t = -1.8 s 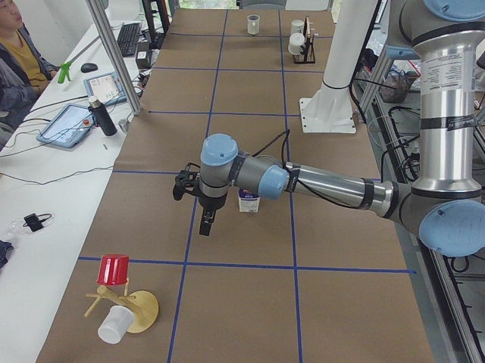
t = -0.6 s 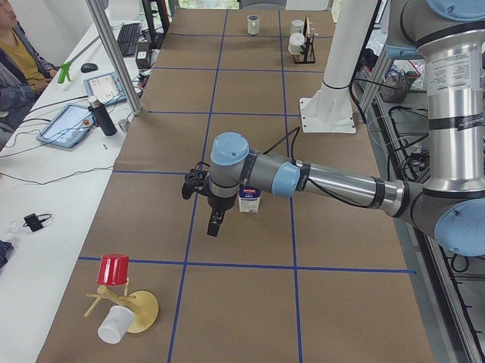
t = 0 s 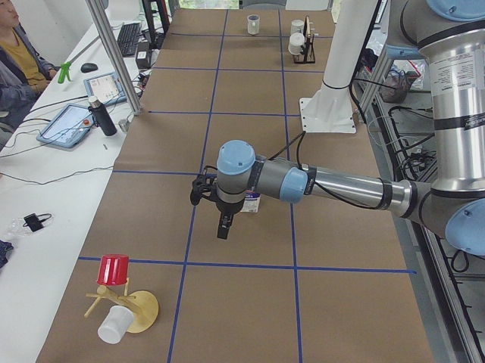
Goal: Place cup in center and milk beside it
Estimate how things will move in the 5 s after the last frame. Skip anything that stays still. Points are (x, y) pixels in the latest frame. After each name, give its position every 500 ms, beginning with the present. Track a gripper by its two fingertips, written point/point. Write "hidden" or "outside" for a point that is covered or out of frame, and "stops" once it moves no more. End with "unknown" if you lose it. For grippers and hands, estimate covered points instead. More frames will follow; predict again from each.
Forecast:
white cup: (253, 25) (253, 25) (253, 25) (253, 25) (251, 24) (246, 26) (234, 42) (226, 58) (226, 78) (226, 98) (226, 103)
left gripper: (222, 238)/(223, 235) (221, 236)/(221, 233) (220, 234)/(221, 231) (219, 234)/(221, 231) (219, 234)/(221, 231) (220, 236)/(221, 233) (223, 240)/(223, 237) (223, 241)/(224, 238) (220, 232)/(221, 229) (216, 223)/(218, 220) (225, 211)/(226, 207)
right gripper: outside outside (250, 16)/(250, 14) (253, 18)/(253, 16) (252, 17)/(252, 16) (246, 19)/(246, 18) (234, 35)/(234, 33) (226, 51)/(226, 48) (225, 70)/(225, 67) (224, 88)/(224, 86) (225, 80)/(225, 77)

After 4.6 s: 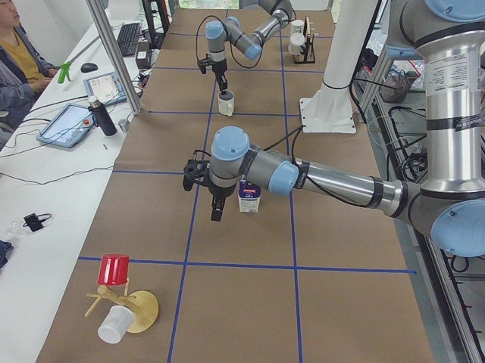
blue and white milk carton: (249, 192) (249, 192) (249, 192) (247, 186) (233, 155) (220, 124) (213, 105) stops
left gripper: (215, 221)/(217, 218) (228, 208)/(229, 203) (242, 194)/(242, 189) (249, 177)/(249, 172) (235, 146)/(235, 140) (220, 114)/(220, 109) (212, 94)/(212, 90) (215, 92)/(215, 88) (214, 117)/(214, 113) (212, 141)/(213, 138) (220, 171)/(221, 168)
right gripper: (224, 93)/(224, 90) (225, 75)/(225, 73) (226, 58)/(226, 55) (227, 43)/(227, 40) (230, 36)/(230, 33) (233, 29)/(233, 27) (234, 25)/(234, 23) (235, 25)/(235, 23) (235, 22)/(235, 20) (235, 19)/(235, 17) outside

